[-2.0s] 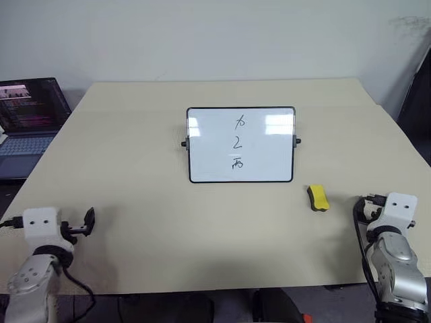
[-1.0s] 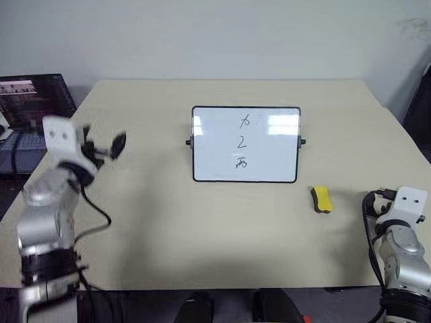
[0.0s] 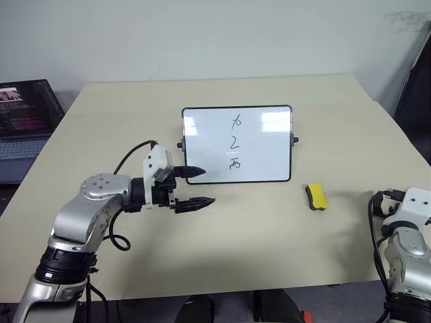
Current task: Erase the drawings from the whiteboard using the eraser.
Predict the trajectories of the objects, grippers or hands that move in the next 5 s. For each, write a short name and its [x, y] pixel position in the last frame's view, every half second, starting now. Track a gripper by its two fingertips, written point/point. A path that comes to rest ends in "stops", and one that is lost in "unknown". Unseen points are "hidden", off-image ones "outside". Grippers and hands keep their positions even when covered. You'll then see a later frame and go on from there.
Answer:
yellow and black eraser: [318, 198] [318, 198] [318, 198] [318, 198] [318, 198] [318, 198] [318, 198] [318, 198] [317, 195] [321, 194] [325, 169]
left gripper: [215, 200]/[206, 172] [210, 209]/[204, 179] [210, 200]/[205, 169] stops
right gripper: [375, 196]/[411, 201] [375, 196]/[411, 201] [371, 192]/[406, 195] [348, 174]/[379, 169] [313, 184]/[344, 180] [308, 188]/[338, 183] [307, 188]/[337, 184] [307, 187]/[336, 184] [306, 186]/[335, 184] [312, 188]/[329, 186] [316, 163]/[332, 160]

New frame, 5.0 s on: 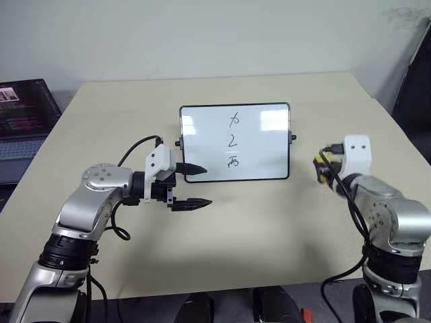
yellow and black eraser: [325, 169] [306, 129] [291, 111] [273, 97] [258, 107] [246, 115] [244, 115] [236, 121] [240, 126] [252, 121] [267, 151]
left gripper: [213, 201]/[207, 171] [217, 185]/[204, 159] [218, 175]/[196, 158] [215, 173]/[191, 158] [213, 174]/[189, 158] [211, 174]/[187, 159] [207, 170]/[182, 156] [205, 167]/[178, 154] [204, 167]/[177, 154] [205, 170]/[180, 156] [209, 176]/[185, 161]
right gripper: [316, 163]/[332, 160] [298, 128]/[312, 122] [283, 111]/[297, 104] [265, 98]/[279, 91] [251, 109]/[265, 101] [240, 118]/[253, 110] [238, 118]/[250, 110] [230, 124]/[242, 115] [234, 129]/[246, 121] [245, 124]/[258, 115] [261, 154]/[273, 146]

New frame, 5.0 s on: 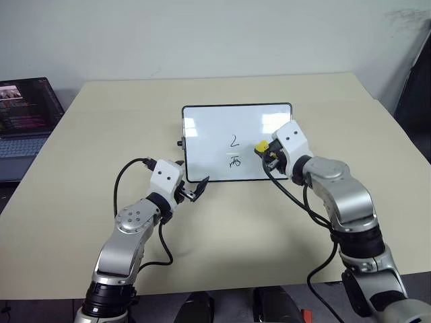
yellow and black eraser: [267, 152] [267, 143] [254, 133] [245, 135] [242, 137] [245, 135] [248, 132] [238, 146] [234, 152] [249, 142] [250, 142]
right gripper: [261, 155]/[273, 147] [260, 146]/[273, 138] [248, 136]/[260, 128] [239, 139]/[251, 130] [236, 141]/[248, 132] [239, 139]/[251, 130] [242, 136]/[254, 127] [233, 150]/[244, 142] [229, 156]/[240, 148] [243, 146]/[255, 138] [244, 146]/[256, 137]

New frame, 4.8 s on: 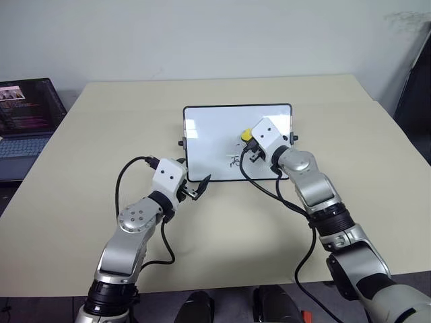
yellow and black eraser: [253, 139] [242, 147] [240, 155] [278, 143] [294, 194] [272, 170] [254, 151] [247, 160] [240, 170] [238, 174] [246, 141]
left gripper: [211, 174]/[186, 159] [209, 176]/[184, 161] [208, 177]/[182, 161] [211, 178]/[187, 161] [219, 183]/[195, 165] [220, 182]/[196, 163] [220, 181]/[197, 162] [216, 181]/[193, 162] [213, 182]/[189, 163] stops
right gripper: [247, 143]/[259, 135] [237, 151]/[249, 143] [235, 159]/[246, 150] [271, 146]/[284, 138] [286, 193]/[299, 186] [265, 172]/[277, 164] [248, 154]/[260, 145] [241, 164]/[253, 155] [234, 174]/[246, 164] [232, 178]/[244, 168] [240, 145]/[253, 137]

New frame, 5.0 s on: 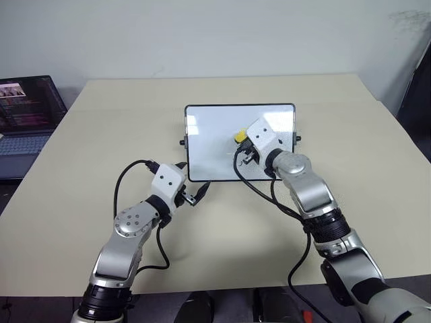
yellow and black eraser: [246, 141] [231, 171] [240, 164] [251, 153] [240, 168] [236, 163] [244, 156] [255, 149] [253, 167] [244, 170] [240, 169]
right gripper: [240, 145]/[253, 137] [226, 175]/[237, 166] [234, 168]/[246, 158] [244, 157]/[257, 148] [234, 172]/[245, 163] [230, 167]/[241, 158] [238, 160]/[249, 151] [249, 153]/[261, 144] [246, 171]/[259, 162] [238, 175]/[250, 165] [235, 174]/[246, 164]

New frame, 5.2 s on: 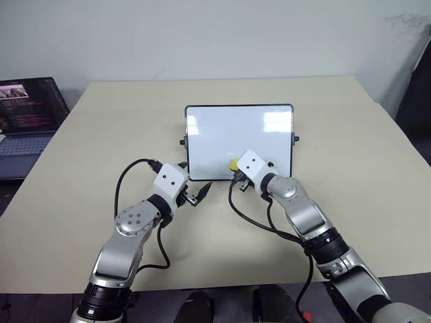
yellow and black eraser: [240, 169] [255, 173] [267, 164] [297, 158] [318, 185] [319, 188] stops
left gripper: [213, 181]/[189, 162] [213, 179]/[189, 160] [213, 181]/[189, 162] [215, 182]/[191, 164] [222, 184]/[200, 164] [238, 198]/[217, 174] [240, 223]/[224, 195] [240, 222]/[224, 194] [240, 223]/[224, 194] [238, 218]/[222, 190] [209, 187]/[182, 175]
right gripper: [235, 174]/[246, 164] [250, 178]/[261, 168] [262, 168]/[273, 158] [291, 160]/[304, 152] [310, 182]/[325, 177] [310, 184]/[325, 180] [310, 184]/[325, 180] [310, 184]/[325, 180] [305, 185]/[329, 179] [298, 177]/[329, 170] [328, 172]/[362, 171]

